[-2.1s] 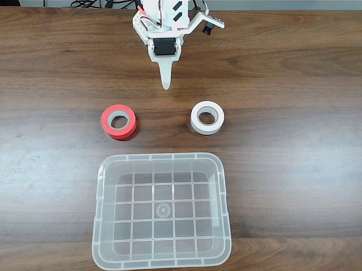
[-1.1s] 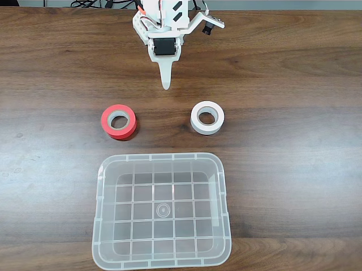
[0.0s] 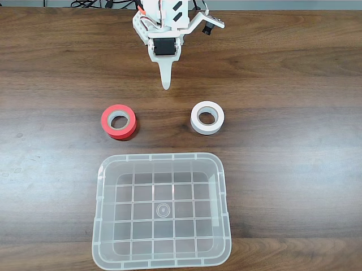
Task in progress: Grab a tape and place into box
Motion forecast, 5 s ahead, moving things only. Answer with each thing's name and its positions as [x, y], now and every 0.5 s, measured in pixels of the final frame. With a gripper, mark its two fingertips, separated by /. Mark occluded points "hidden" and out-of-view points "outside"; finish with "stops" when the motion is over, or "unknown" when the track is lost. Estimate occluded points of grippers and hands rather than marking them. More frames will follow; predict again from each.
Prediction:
white tape roll: [207, 117] [207, 117] [207, 117] [207, 117] [207, 117] [207, 117] [207, 117] [207, 117] [206, 116] [204, 111] [204, 102]
gripper: [166, 90]/[166, 90] [166, 90]/[166, 90] [167, 97]/[167, 97] [186, 92]/[186, 92] [187, 83]/[187, 83] [198, 102]/[198, 102] [211, 122]/[212, 124] [210, 122]/[220, 136] [207, 123]/[211, 129] [209, 126]/[212, 129] [214, 105]/[217, 108]

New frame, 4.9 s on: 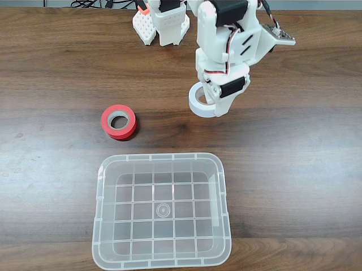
white tape roll: [207, 99] [192, 113] [181, 151] [170, 188] [164, 211] stops
gripper: [213, 110]/[216, 113] [198, 124]/[201, 127] [186, 197]/[188, 201] [169, 207]/[170, 212] [162, 208]/[166, 226] [162, 182]/[163, 188] [163, 121]/[163, 121] [164, 56]/[164, 56] [167, 87]/[167, 87] [168, 90]/[168, 91] [168, 90]/[168, 90]

